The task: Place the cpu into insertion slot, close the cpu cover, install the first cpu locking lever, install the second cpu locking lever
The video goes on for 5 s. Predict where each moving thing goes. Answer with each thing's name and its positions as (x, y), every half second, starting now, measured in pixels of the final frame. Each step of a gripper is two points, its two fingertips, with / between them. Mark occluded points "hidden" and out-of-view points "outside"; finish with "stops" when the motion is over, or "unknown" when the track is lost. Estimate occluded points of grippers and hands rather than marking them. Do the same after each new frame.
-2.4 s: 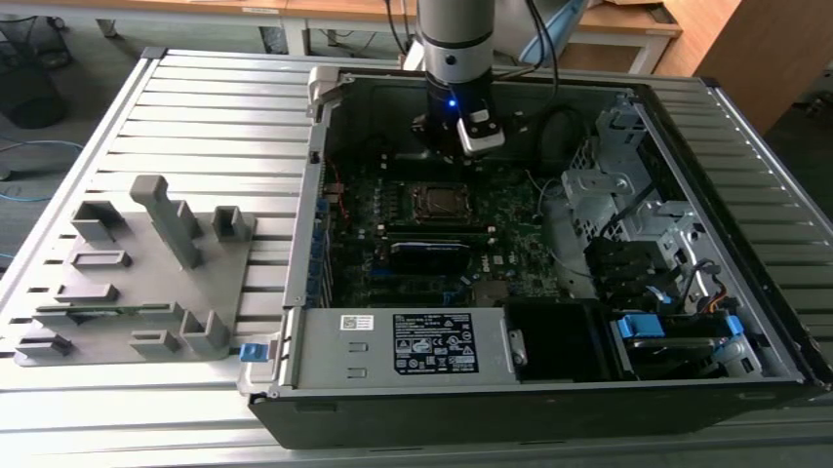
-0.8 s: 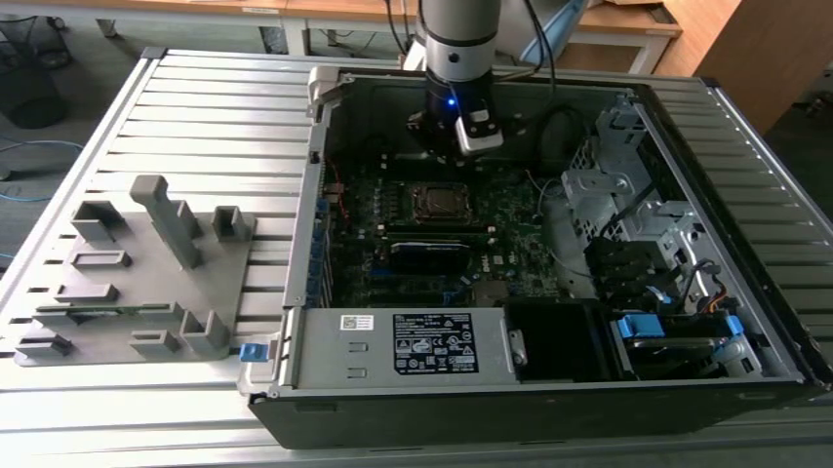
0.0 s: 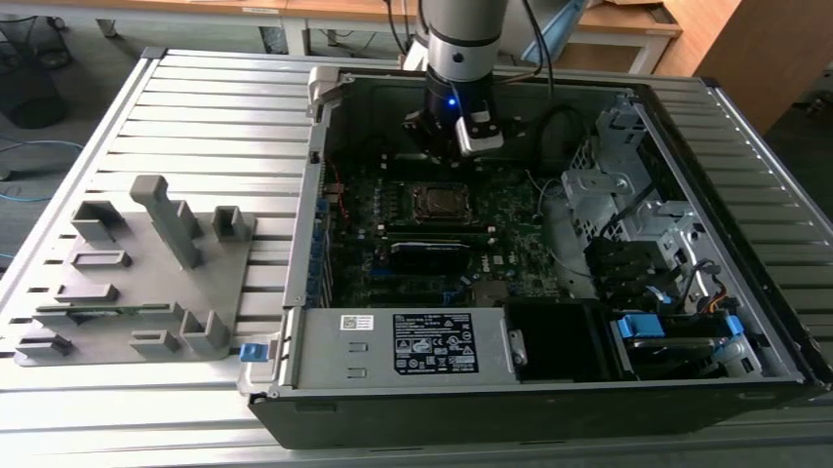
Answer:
gripper: (443, 187)/(443, 187) (443, 189)/(443, 189) (442, 193)/(442, 193) (442, 199)/(442, 199) (443, 203)/(442, 202) stops

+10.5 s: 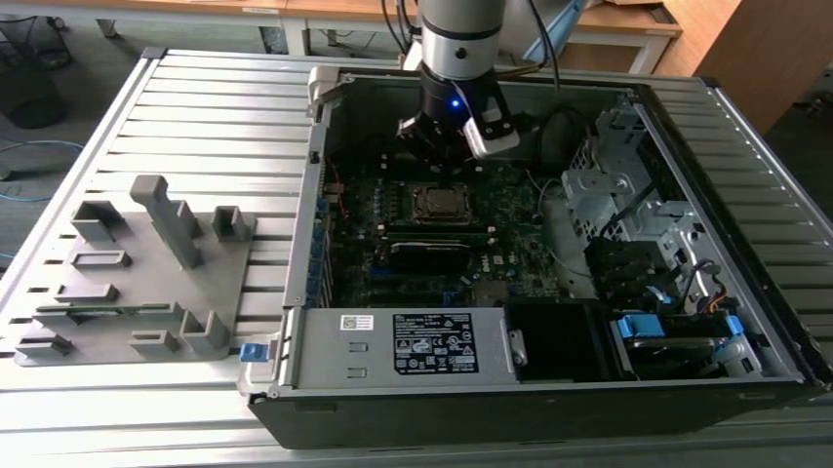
gripper: (444, 196)/(444, 196) (445, 200)/(445, 200) (446, 204)/(445, 204) (447, 209)/(446, 209) (448, 215)/(447, 215) (448, 217)/(447, 217) (445, 217)/(445, 217) stops

